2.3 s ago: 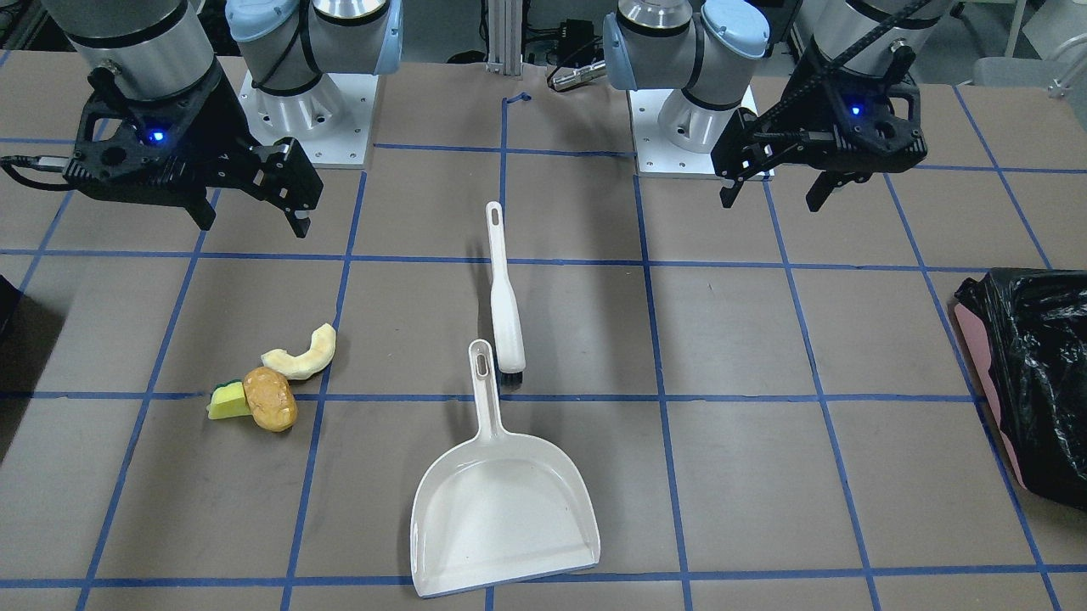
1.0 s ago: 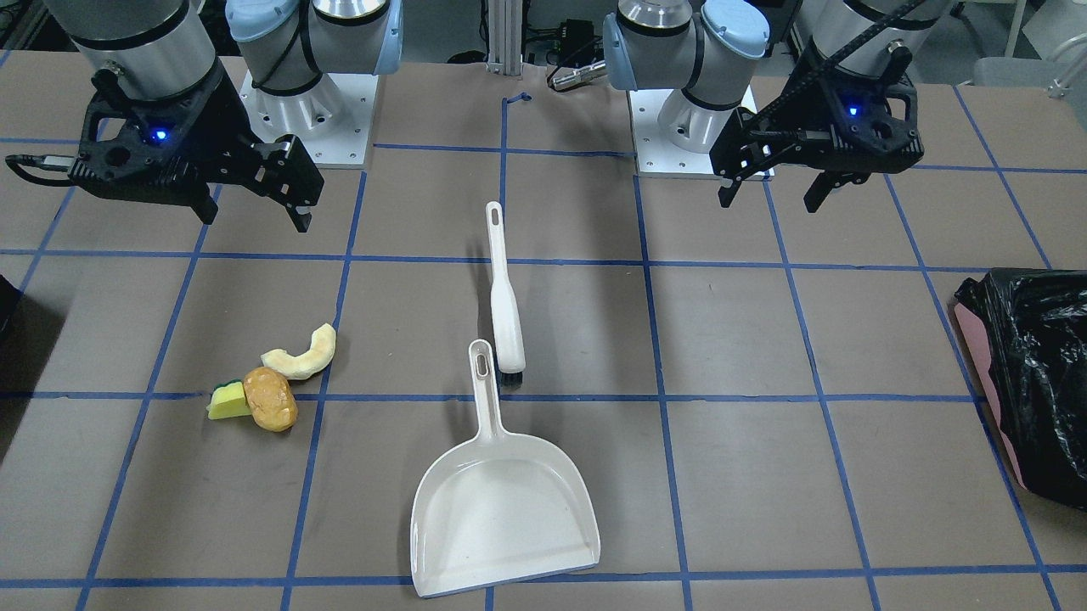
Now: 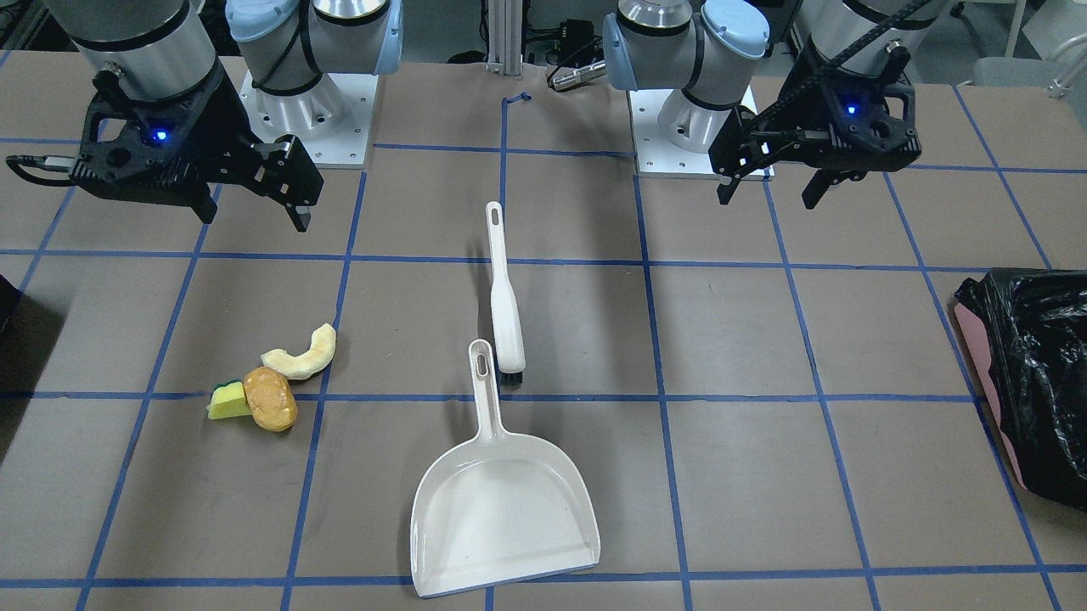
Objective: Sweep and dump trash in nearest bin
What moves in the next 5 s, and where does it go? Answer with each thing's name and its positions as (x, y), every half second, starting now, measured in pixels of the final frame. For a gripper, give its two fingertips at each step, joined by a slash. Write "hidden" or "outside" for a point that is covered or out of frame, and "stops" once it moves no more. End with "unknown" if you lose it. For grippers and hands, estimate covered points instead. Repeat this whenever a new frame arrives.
white dustpan: (503, 489) (503, 489) (503, 489) (502, 488) (500, 487) (498, 486) (433, 463) (348, 433) (250, 394) (149, 353) (82, 329)
robot's left gripper: (803, 203)/(725, 200) (761, 204)/(686, 198) (708, 199)/(637, 189) (675, 195)/(609, 185) (639, 204)/(577, 194) (609, 200)/(549, 191) (589, 207)/(530, 199) (561, 213)/(503, 208) (539, 226)/(483, 227) (531, 232)/(481, 237) (518, 236)/(474, 241)
robot's right gripper: (304, 226)/(219, 219) (336, 253)/(258, 247) (389, 349)/(315, 348) (508, 390)/(441, 393) (517, 379)/(455, 382) (499, 372)/(473, 374) (470, 369)/(447, 372) (314, 311)/(289, 321) (144, 256)/(121, 273) (3, 219)/outside outside

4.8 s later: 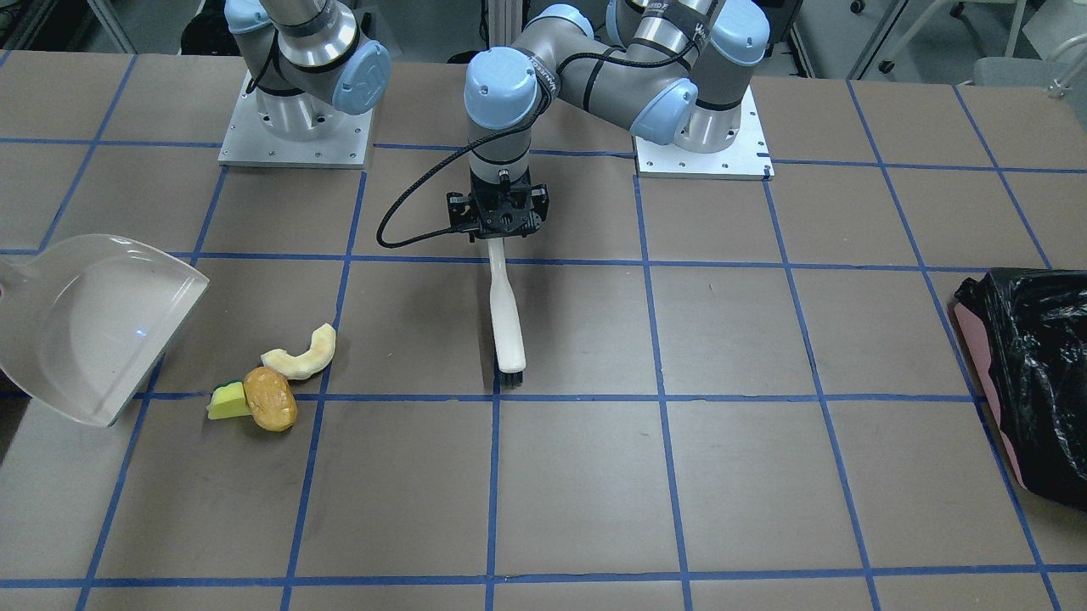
white dustpan: (82, 326) (84, 336) (86, 347) (90, 355) (97, 357) stops
white hand brush: (504, 299) (499, 304) (493, 310) (478, 318) (429, 336) (387, 339) (358, 318) (333, 320) (308, 322) (273, 322) (234, 320)
pale curved fruit slice: (304, 356) (304, 356) (304, 356) (304, 356) (304, 356) (304, 356) (300, 358) (283, 365) (265, 371) (234, 381) (199, 392)
orange-brown potato: (270, 399) (270, 399) (270, 399) (270, 399) (270, 399) (270, 399) (269, 400) (263, 405) (257, 409) (238, 421) (215, 434)
yellow-green sponge: (229, 401) (229, 401) (229, 401) (229, 401) (229, 401) (229, 401) (227, 403) (219, 414) (210, 425) (191, 433) (169, 439)
robot's left gripper: (523, 234)/(475, 240) (512, 237)/(480, 241) (502, 241)/(486, 242) (466, 246)/(449, 250) (405, 277)/(389, 283) (354, 275)/(338, 281) (333, 250)/(317, 256) (319, 235)/(303, 240) (302, 252)/(285, 255) (282, 276)/(264, 277) (255, 277)/(237, 277)

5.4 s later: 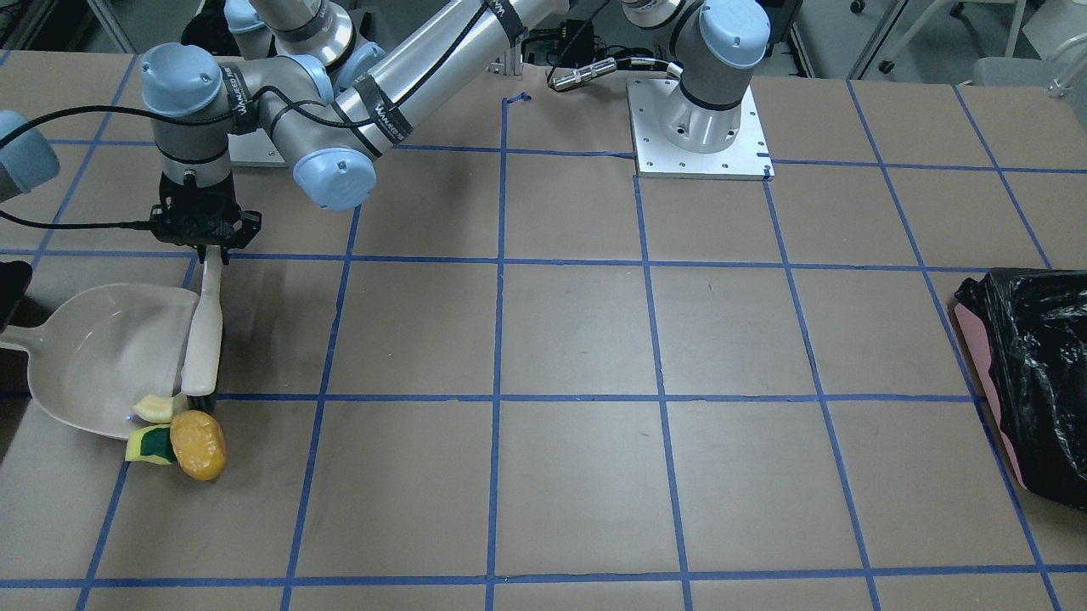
white dustpan: (102, 358) (102, 358) (102, 358) (94, 366) (84, 377) (74, 388) (77, 397) (84, 405) (92, 414) stops
white hand brush: (204, 319) (184, 284) (189, 299) (200, 343) (213, 392) (226, 441) (237, 437) (246, 417) (256, 396) (215, 383) (202, 373)
orange-brown potato: (197, 445) (200, 440) (200, 440) (200, 440) (199, 440) (199, 440) (201, 439) (203, 439) (206, 438) (180, 445) (160, 451)
yellow-green sponge: (151, 445) (160, 445) (161, 445) (161, 445) (160, 446) (160, 446) (161, 447) (163, 447) (165, 448) (134, 454) (113, 457)
robot's left gripper: (227, 265)/(209, 264) (192, 231)/(172, 231) (199, 223)/(179, 223) (247, 287)/(227, 286) (280, 342)/(260, 341) (272, 376)/(252, 373) (270, 377)/(251, 375) (268, 350)/(249, 350) (261, 323)/(241, 325) (224, 311)/(204, 313) (179, 301)/(158, 303)

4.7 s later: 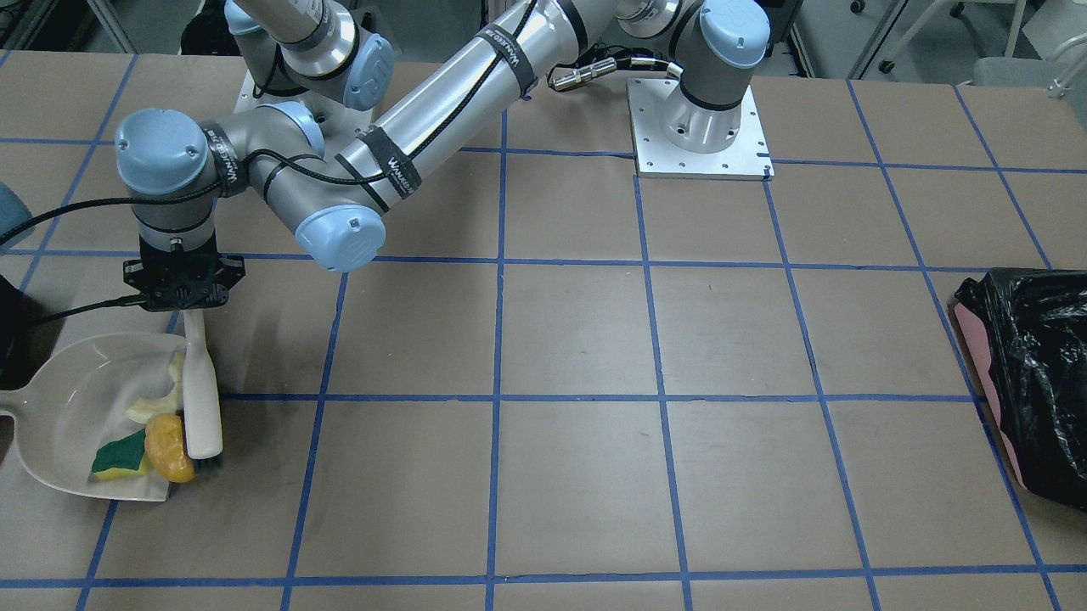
white dustpan: (92, 414) (93, 414) (94, 414) (85, 412) (66, 408) (48, 404) hidden hidden hidden hidden hidden
white hand brush: (199, 378) (204, 370) (208, 362) (257, 356) (347, 353) (436, 349) (474, 314) (498, 290) stops
pale curved fruit slice: (163, 394) (145, 392) (126, 391) (106, 387) (84, 380) (63, 373) hidden hidden hidden hidden hidden
orange-brown potato: (170, 448) (154, 453) (138, 458) (113, 459) (79, 458) (46, 457) hidden hidden hidden hidden hidden
yellow-green sponge: (122, 457) (107, 457) (92, 458) (69, 454) (39, 446) (10, 438) hidden hidden hidden hidden hidden
robot's left gripper: (204, 307)/(184, 309) (166, 295)/(145, 297) (191, 280)/(170, 280) (259, 293)/(239, 294) (360, 299)/(340, 301) (453, 264)/(434, 264) (498, 228)/(481, 228) (513, 217)/(496, 217) stops

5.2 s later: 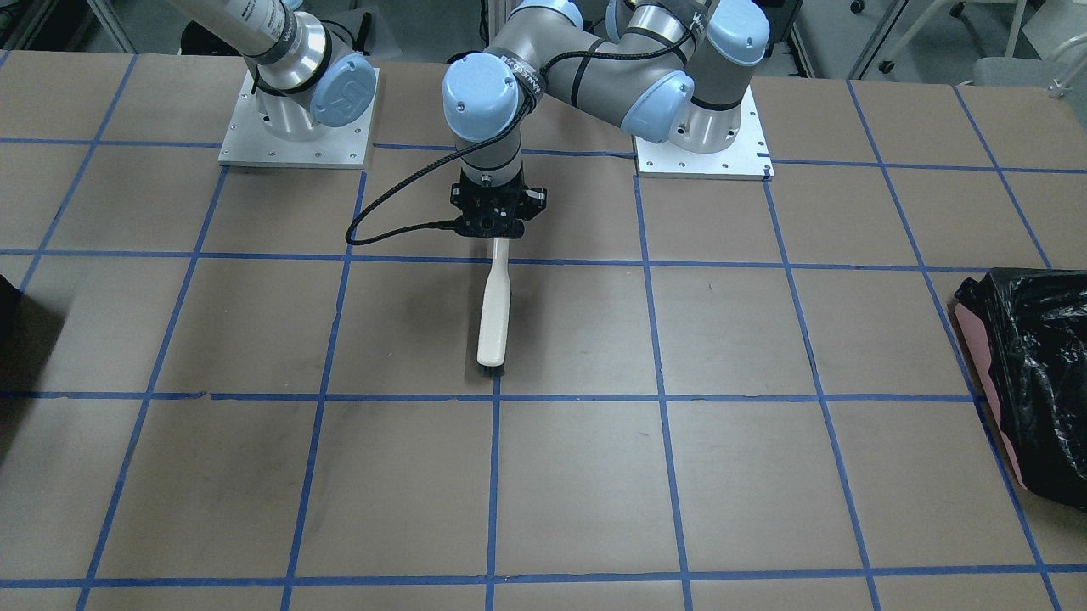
white dustpan: hidden hidden hidden hidden hidden (23, 452) (81, 486) (241, 507) (410, 526) (440, 511) (469, 496)
robot's left gripper: (513, 226)/(497, 225) (514, 227)/(496, 226) (523, 226)/(487, 225) (525, 227)/(486, 225) (528, 232)/(488, 230) (525, 239)/(468, 236) (593, 277)/(520, 274) (772, 275)/(688, 278) (816, 243)/(736, 249) (819, 232)/(740, 239) (820, 228)/(740, 236)
robot's right gripper: outside outside outside outside outside outside (64, 335)/(31, 343) (239, 359)/(210, 364) (409, 382)/(383, 385) (469, 387)/(444, 390) (486, 379)/(463, 383)

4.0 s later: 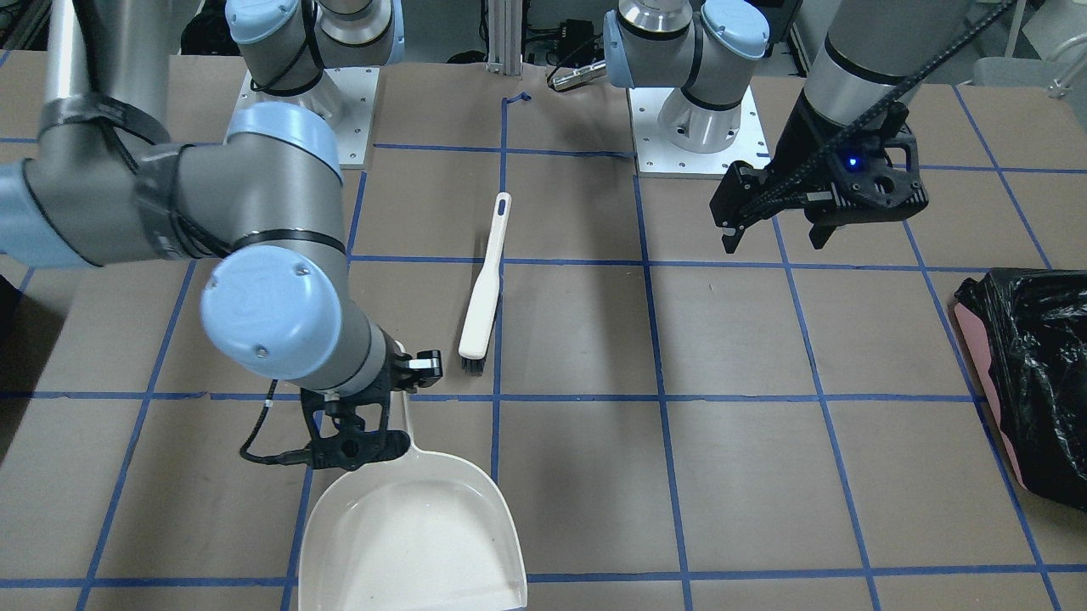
white dustpan: (411, 526) (440, 511) (469, 495) (490, 483) stops
robot's left gripper: (816, 243)/(735, 249) (820, 232)/(740, 239) (820, 228)/(740, 236) (811, 232)/(732, 238) (797, 229)/(719, 233) (789, 223)/(712, 227) stops
robot's right gripper: (410, 382)/(384, 385) (469, 387)/(445, 390) (486, 379)/(463, 383) (483, 359)/(460, 362) (483, 361)/(460, 363) (484, 361)/(461, 363) (492, 370)/(449, 371) (440, 360)/(365, 356) (332, 231)/(249, 221) (300, 191)/(215, 179) (295, 216)/(203, 205)

